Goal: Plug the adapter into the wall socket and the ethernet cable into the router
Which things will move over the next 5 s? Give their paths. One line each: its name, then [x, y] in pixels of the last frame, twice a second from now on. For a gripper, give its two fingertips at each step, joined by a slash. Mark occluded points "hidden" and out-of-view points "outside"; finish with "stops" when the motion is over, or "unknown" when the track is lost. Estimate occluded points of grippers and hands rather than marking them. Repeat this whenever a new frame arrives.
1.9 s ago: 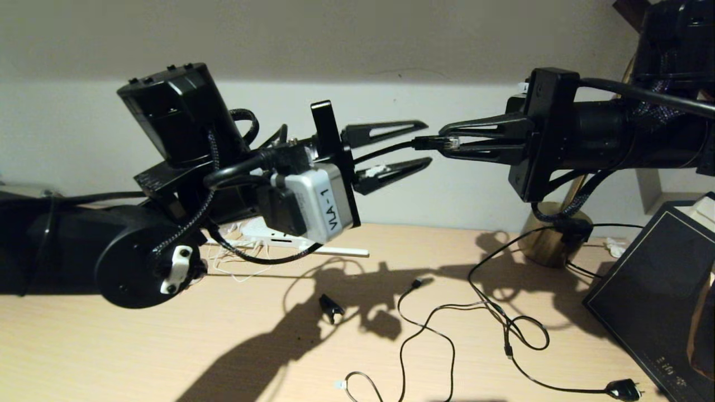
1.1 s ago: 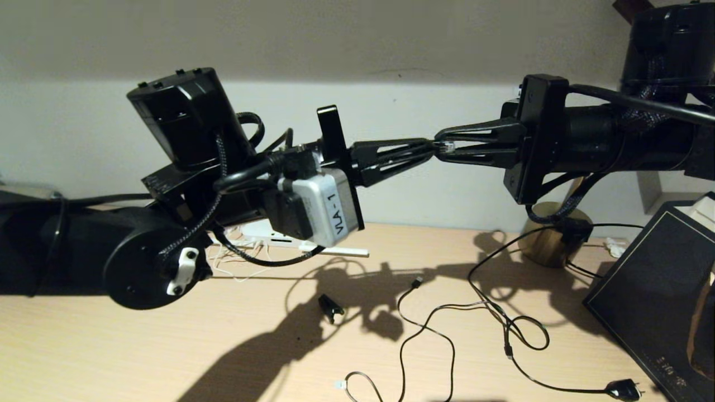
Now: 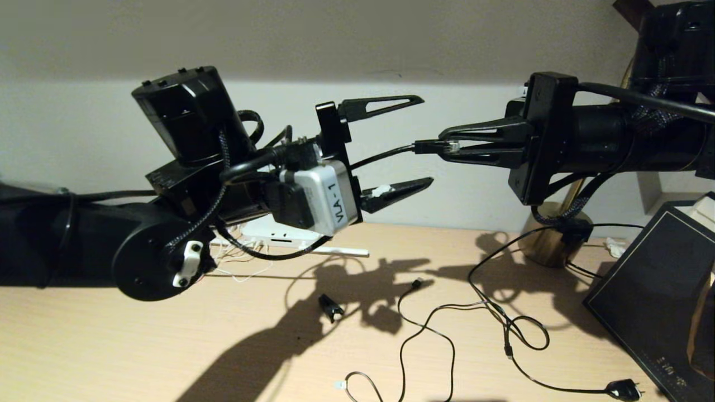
black ethernet cable: [265, 212] [265, 212] [262, 219] [222, 232] [172, 262] [134, 302] [116, 331] [105, 361] [122, 345] [142, 323] [151, 315]
left gripper: [425, 99]/[433, 180] [430, 137]/[431, 152] [428, 149]/[429, 157] [365, 157]/[366, 165] [290, 190]/[291, 198] [242, 247]/[240, 255] [221, 280]/[219, 287] [210, 307]/[208, 314] [225, 287]/[223, 293] [245, 263]/[246, 268] [254, 251]/[256, 255]
right gripper: [439, 135]/[439, 154] [440, 134]/[440, 154] [439, 128]/[437, 167] [471, 110]/[470, 164] outside outside outside outside outside outside outside

